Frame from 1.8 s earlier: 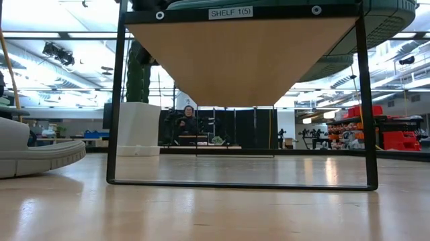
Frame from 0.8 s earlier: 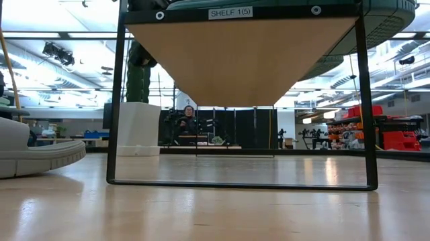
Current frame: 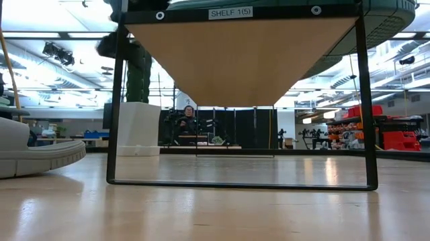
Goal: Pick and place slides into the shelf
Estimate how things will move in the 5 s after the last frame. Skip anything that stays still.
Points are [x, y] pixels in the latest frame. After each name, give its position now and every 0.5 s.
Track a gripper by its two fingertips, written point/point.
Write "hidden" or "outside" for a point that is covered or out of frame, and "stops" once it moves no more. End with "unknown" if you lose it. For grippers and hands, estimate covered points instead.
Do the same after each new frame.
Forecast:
robot's left gripper: [144, 69]/[163, 46] [115, 68]/[134, 52] [98, 70]/[115, 58] [105, 66]/[119, 57] [109, 66]/[123, 57] [116, 62]/[130, 53] [123, 61]/[136, 51] stops
robot's right gripper: outside [317, 5]/[315, 12] [316, 34]/[318, 43] [318, 41]/[322, 51] [315, 43]/[319, 52] [319, 43]/[324, 54] [316, 46]/[322, 56] [313, 50]/[320, 62] [317, 53]/[326, 66] [310, 55]/[319, 68] [308, 57]/[312, 62]

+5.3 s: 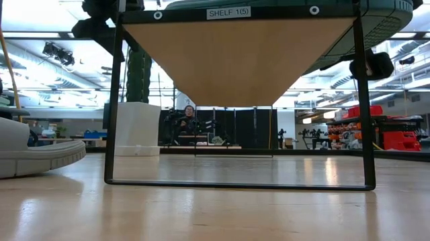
green slide sandal: [261, 49] [266, 48] [270, 48] [274, 49] stops
robot's left gripper: [125, 60]/[138, 51] [126, 60]/[139, 51] [127, 60]/[140, 51] [127, 60]/[140, 51] [124, 61]/[137, 51] [122, 58]/[133, 49] [112, 43]/[114, 26] [96, 56]/[90, 39] [65, 104]/[51, 90] [84, 116]/[71, 103] [87, 130]/[73, 118]
robot's right gripper: [309, 55]/[312, 59] [323, 49]/[326, 53] [328, 47]/[334, 56] [328, 37]/[339, 56] [342, 49]/[354, 66] [340, 31]/[350, 48] [339, 13]/[347, 28] [338, 14]/[345, 29] [339, 15]/[345, 29] [338, 17]/[345, 31] [333, 20]/[341, 34]

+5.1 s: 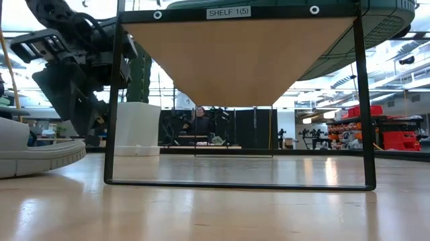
white slide sandal: [27, 149] [27, 149] [27, 149] [29, 140] [32, 126] [36, 111] [32, 67] [52, 17] [93, 1] [136, 1] [153, 1]
robot's left gripper: [89, 132]/[75, 118] [89, 138]/[67, 121] [85, 159]/[59, 145] [79, 163]/[56, 151] [69, 149]/[63, 143] [106, 110]/[100, 103] [92, 79]/[88, 71] [80, 29]/[78, 20] outside outside outside

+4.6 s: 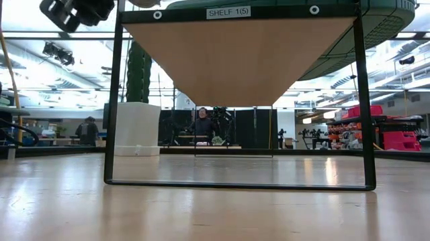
white slide sandal: [144, 1] [155, 2] [161, 2] hidden hidden hidden hidden hidden hidden hidden hidden
robot's left gripper: outside outside [163, 10]/[165, 7] [185, 21]/[186, 18] [186, 16]/[187, 14] [179, 24]/[181, 21] [168, 31]/[170, 29] [175, 35]/[177, 33] [189, 32]/[190, 28] [183, 36]/[185, 34] [179, 45]/[180, 42]
robot's right gripper: [336, 22]/[339, 34] [338, 23]/[339, 34] [332, 28]/[334, 37] [338, 33]/[339, 41] [345, 37]/[344, 44] [348, 39]/[347, 45] [348, 39]/[347, 45] [349, 38]/[348, 45] [351, 37]/[350, 44] stops

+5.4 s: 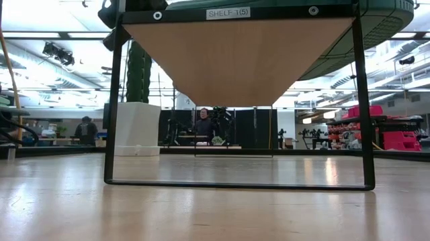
robot's left gripper: [175, 49]/[177, 47] [172, 54]/[174, 51] [173, 53]/[175, 50] [173, 48]/[175, 45] [166, 50]/[168, 47] [164, 52]/[166, 49] [170, 60]/[173, 57] [167, 62]/[170, 58] [165, 63]/[173, 54] [161, 63]/[176, 47] [148, 62]/[166, 45]

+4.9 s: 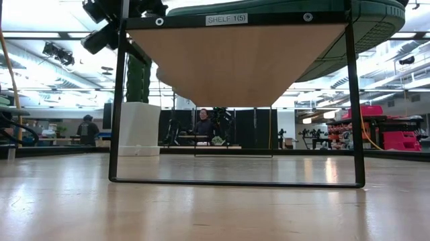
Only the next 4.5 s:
robot's left gripper: [149, 63]/[167, 46] [128, 4]/outside outside outside [86, 1]/outside [77, 36]/[78, 23] [83, 36]/[85, 26] [88, 34]/[90, 26] stops
robot's right gripper: [351, 33]/[349, 43] [337, 14]/[337, 23] outside outside outside [385, 2]/[384, 8] [416, 35]/[415, 40] [390, 60]/[388, 65] [363, 61]/[363, 64] [349, 69]/[349, 71]

